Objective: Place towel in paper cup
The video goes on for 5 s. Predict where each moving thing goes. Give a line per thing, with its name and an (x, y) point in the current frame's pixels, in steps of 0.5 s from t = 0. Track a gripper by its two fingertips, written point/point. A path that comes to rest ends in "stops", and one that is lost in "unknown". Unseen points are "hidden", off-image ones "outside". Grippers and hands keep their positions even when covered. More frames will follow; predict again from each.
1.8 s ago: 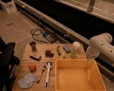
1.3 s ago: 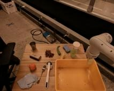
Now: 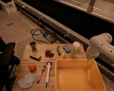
robot's right gripper: (88, 65)/(85, 54) (88, 65)/(85, 54) (84, 63)/(80, 53) (71, 63)/(66, 53) (66, 64)/(60, 54) (67, 65)/(62, 55) (58, 67)/(52, 57) (46, 71)/(39, 61) (40, 76)/(31, 68) (41, 76)/(32, 68) (36, 79)/(27, 72)

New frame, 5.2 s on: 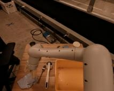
gray towel: (28, 81) (28, 81) (28, 81) (28, 81) (27, 82) (28, 83) (28, 83) (28, 80) (32, 74) (41, 64) (45, 57)
robot's right gripper: (33, 79)/(24, 72) (31, 80)/(22, 73) (32, 81)/(23, 74) (32, 83)/(24, 77) (33, 85)/(25, 78) (31, 85)/(26, 80) (28, 83)/(27, 82) (26, 79)/(25, 79) (31, 71)/(30, 70) (40, 59)/(39, 58) (46, 51)/(45, 50)

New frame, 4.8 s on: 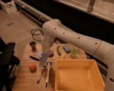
gray towel: (44, 57) (47, 57) (49, 55) (58, 48) (65, 41) (72, 40) (75, 41) (75, 41) (78, 41) (80, 41) (79, 43)
robot's right gripper: (44, 52)/(44, 52) (46, 51)/(45, 50) (47, 50)/(47, 49) (56, 42)/(56, 42) (64, 36)/(64, 35) (72, 35)/(72, 34) (74, 36)/(74, 35) (74, 36)/(74, 35) (80, 36)/(80, 35) (81, 35)/(81, 35) (79, 38)/(79, 38)

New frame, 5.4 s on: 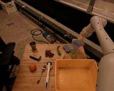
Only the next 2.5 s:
robot's right gripper: (78, 40)/(78, 39) (77, 40)/(77, 39) (77, 40)/(77, 39) (78, 41)/(78, 41) (77, 45)/(76, 42) (76, 48)/(76, 40)

